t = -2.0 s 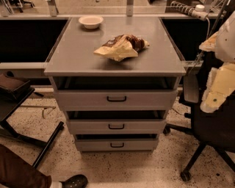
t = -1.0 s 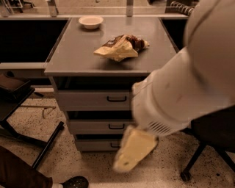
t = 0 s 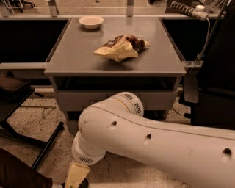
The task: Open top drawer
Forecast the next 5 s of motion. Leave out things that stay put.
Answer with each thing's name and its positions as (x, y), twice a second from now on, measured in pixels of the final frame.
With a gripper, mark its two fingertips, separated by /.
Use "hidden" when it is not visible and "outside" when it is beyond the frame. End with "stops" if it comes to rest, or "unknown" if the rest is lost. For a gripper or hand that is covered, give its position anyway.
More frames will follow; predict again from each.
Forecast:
robot gripper: (70, 187)/(83, 141) (73, 167)/(85, 126) (76, 145)/(88, 110) (80, 130)/(91, 99) (83, 128)/(94, 98) (98, 117)/(107, 91) (116, 113)/(123, 88) (128, 117)/(134, 91) (132, 119)/(138, 93) (126, 117)/(133, 92) (120, 116)/(127, 92)

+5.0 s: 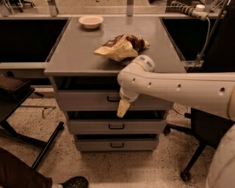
grey drawer with black handle: (116, 92) (116, 92) (116, 93) (116, 93) (116, 95) stops
robot gripper: (120, 116)/(127, 92) (124, 119)/(131, 94) (127, 121)/(134, 96) (131, 125)/(138, 98) (137, 134)/(143, 102) (142, 143)/(147, 107) (140, 138)/(144, 103) (134, 128)/(139, 95) (131, 121)/(135, 91) (129, 116)/(132, 89) (129, 116)/(132, 91)

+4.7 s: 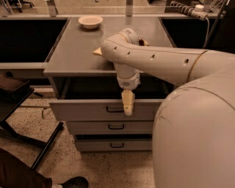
grey drawer with black handle: (116, 97) (116, 97) (116, 97) (116, 100) (116, 102) (116, 103) (116, 105) (116, 109) (116, 112) (116, 115) (116, 119)
robot gripper: (128, 114)/(131, 88) (129, 119)/(133, 93) (132, 127)/(136, 100) (134, 132)/(139, 104) (136, 137)/(142, 107) (139, 140)/(145, 110) (142, 144)/(148, 113) (145, 153)/(153, 121) (146, 159)/(156, 126) (146, 164)/(158, 131) (146, 169)/(160, 136)

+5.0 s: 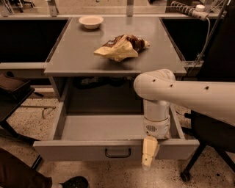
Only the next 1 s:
grey drawer with black handle: (116, 119) (116, 125) (116, 131)
robot gripper: (146, 169)/(160, 136) (145, 178)/(163, 145) (143, 187)/(165, 154)

